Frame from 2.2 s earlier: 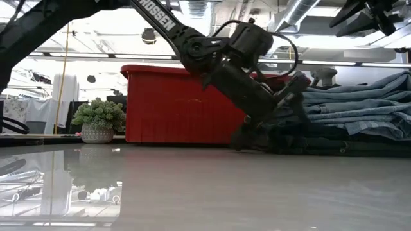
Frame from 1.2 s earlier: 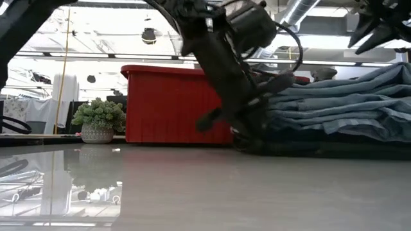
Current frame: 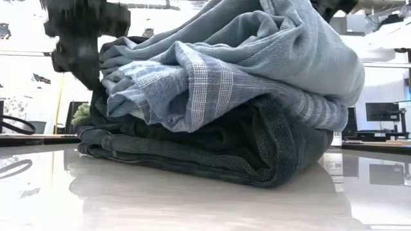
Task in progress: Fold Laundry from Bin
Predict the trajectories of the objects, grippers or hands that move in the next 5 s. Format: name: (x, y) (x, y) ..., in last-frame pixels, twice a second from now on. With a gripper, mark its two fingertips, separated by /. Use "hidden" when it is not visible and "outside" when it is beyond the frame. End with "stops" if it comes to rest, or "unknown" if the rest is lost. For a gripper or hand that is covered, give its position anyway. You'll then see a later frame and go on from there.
stack of folded clothes: (223, 95) (220, 96) (220, 96) (220, 97) (220, 97) (219, 96) (215, 95) (211, 95) stops
robot's left gripper: (95, 89)/(96, 80) (57, 1)/outside (40, 33)/outside (127, 120)/(152, 82) (118, 156)/(136, 135) (113, 172)/(127, 159) (109, 131)/(119, 124) (96, 103)/(107, 94) (113, 87)/(123, 77) (121, 82)/(130, 72) (124, 78)/(133, 68)
robot's right gripper: (269, 54)/(269, 69) (246, 32)/(245, 52) (244, 62)/(243, 77) (267, 109)/(267, 115) (268, 129)/(268, 129) (262, 133)/(261, 134) (257, 125)/(257, 126) (260, 88)/(260, 88) (254, 64)/(254, 64) (276, 86)/(276, 85) (271, 88)/(271, 88)

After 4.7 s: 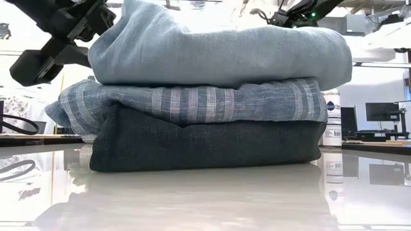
robot's left gripper: (128, 75)/(136, 65) (114, 84)/(123, 73) (65, 102)/(80, 83) (95, 71)/(109, 58) (122, 67)/(134, 61) (124, 77)/(136, 74) (122, 80)/(133, 79) (117, 67)/(129, 64) (128, 40)/(135, 24) (113, 22)/outside (68, 100)/(93, 81)
robot's right gripper: (277, 88)/(278, 88) (265, 85)/(265, 85) (264, 82)/(264, 82) (271, 74)/(271, 74) (275, 63)/(275, 63) (278, 55)/(279, 55) (279, 55)/(279, 55) (276, 47)/(277, 47) (284, 41)/(284, 45) (278, 79)/(284, 101) (266, 87)/(276, 107)

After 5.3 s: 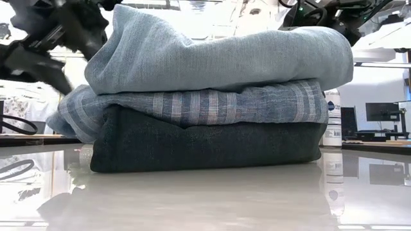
stack of folded clothes: (209, 96) (209, 96) (209, 96) (211, 95) (218, 94) (226, 92) (230, 87) (231, 78) (238, 54) (230, 30) (220, 5)
robot's left gripper: (74, 96)/(99, 75) (73, 94)/(96, 74) (90, 128)/(117, 100) (106, 121)/(129, 94) (134, 131)/(154, 102) (157, 136)/(169, 111) (167, 117)/(169, 113) (181, 90)/(182, 86) (195, 67)/(195, 63) (200, 39)/(200, 36) (196, 12)/(196, 9)
robot's right gripper: (266, 89)/(276, 108) (266, 89)/(277, 108) (264, 92)/(275, 109) (244, 118)/(259, 137) (239, 137)/(256, 157) (241, 161)/(251, 176) (233, 141)/(238, 150) (235, 109)/(240, 118) (235, 86)/(239, 95) (228, 61)/(232, 70) (223, 34)/(226, 43)

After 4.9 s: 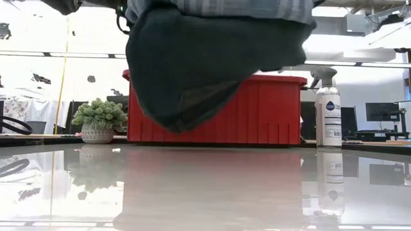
stack of folded clothes: (223, 12) (218, 2) (218, 1) (215, 0) (213, 0) (212, 0) (210, 1) (210, 12) (213, 42) (213, 73) (213, 93)
robot's left gripper: (197, 17)/(197, 13) (199, 6)/(199, 2) (200, 4)/(200, 0) outside outside outside outside outside (202, 30)/(202, 28) (206, 66)/(207, 64) (198, 93)/(200, 91)
robot's right gripper: (226, 39)/(229, 48) (221, 25)/(224, 34) (221, 19)/(223, 28) (219, 15)/(221, 24) (221, 7)/(222, 15) outside outside outside (213, 32)/(213, 37) (210, 69)/(211, 73) (216, 90)/(218, 94)

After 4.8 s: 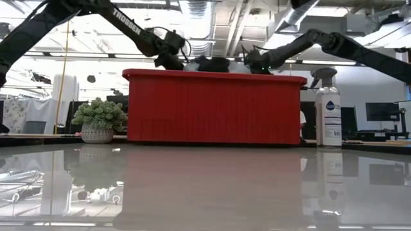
stack of folded clothes: (213, 89) (214, 100) hidden hidden hidden hidden hidden hidden hidden hidden hidden
robot's left gripper: (201, 88)/(202, 86) (194, 100)/(197, 97) (180, 108)/(184, 106) (182, 107)/(187, 105) (186, 107)/(191, 104) (182, 105)/(191, 100) (195, 63)/(200, 53) (215, 79)/(220, 72) (210, 115)/(210, 114) (213, 101)/(214, 99) (202, 36)/(205, 27)
robot's right gripper: (213, 82)/(214, 86) (218, 92)/(222, 99) (221, 87)/(225, 95) (212, 55)/(214, 61) (207, 86)/(207, 86) (211, 116)/(211, 116) (211, 108)/(211, 109) (237, 57)/(237, 57) (254, 41)/(254, 42) (256, 31)/(257, 32) outside

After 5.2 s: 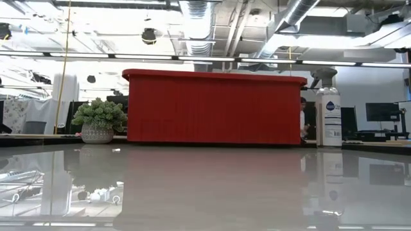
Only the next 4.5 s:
robot's left gripper: outside outside outside outside outside outside outside (88, 41)/(72, 24) (74, 42)/(52, 22) (74, 43)/(53, 23)
robot's right gripper: outside outside outside outside outside outside outside outside (399, 46)/(394, 47) (409, 96)/(404, 96)

